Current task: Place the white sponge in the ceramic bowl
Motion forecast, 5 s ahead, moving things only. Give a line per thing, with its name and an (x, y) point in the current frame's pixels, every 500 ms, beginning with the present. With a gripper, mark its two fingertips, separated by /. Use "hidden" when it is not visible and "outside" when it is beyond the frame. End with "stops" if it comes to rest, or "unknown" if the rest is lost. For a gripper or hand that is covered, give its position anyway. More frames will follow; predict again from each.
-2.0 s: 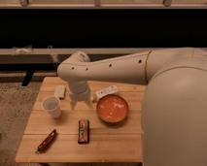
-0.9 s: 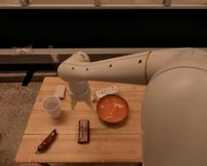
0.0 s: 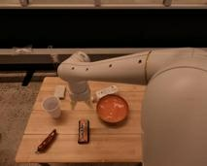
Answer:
robot's right gripper: (73, 109)/(93, 107) (73, 109)/(93, 107) (73, 109)/(93, 107) (70, 101)/(89, 97) (65, 96)/(81, 88) (61, 95)/(74, 85) (58, 94)/(70, 84) (58, 94)/(70, 84) (58, 94)/(70, 84) (61, 95)/(74, 87) (57, 94)/(71, 87)

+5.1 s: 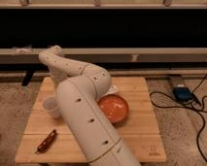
white sponge: (60, 92) (60, 92) (60, 92) (60, 92) (60, 92) (60, 92) (60, 92) hidden (66, 94) (66, 94) hidden
robot's right gripper: (56, 93)/(70, 86) (50, 92)/(64, 86) (50, 93)/(64, 87) (51, 93)/(65, 86) (52, 93)/(65, 87) (57, 91)/(60, 89) (60, 91)/(61, 90) (65, 90)/(66, 90) (66, 87)/(67, 86) (63, 90)/(71, 86) (59, 95)/(75, 86)

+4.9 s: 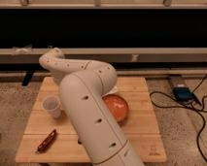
white sponge: hidden hidden hidden hidden hidden (68, 92) (75, 90) (88, 93) (101, 98) (106, 102) (108, 106)
robot's right gripper: (58, 94)/(74, 85) (58, 95)/(75, 88) (57, 95)/(74, 88) (58, 96)/(74, 90) (64, 95)/(69, 93) (67, 91)/(68, 90) (74, 89)/(75, 88) (87, 91)/(88, 90) (97, 96)/(108, 94) (101, 99)/(119, 99) (104, 101)/(123, 101)

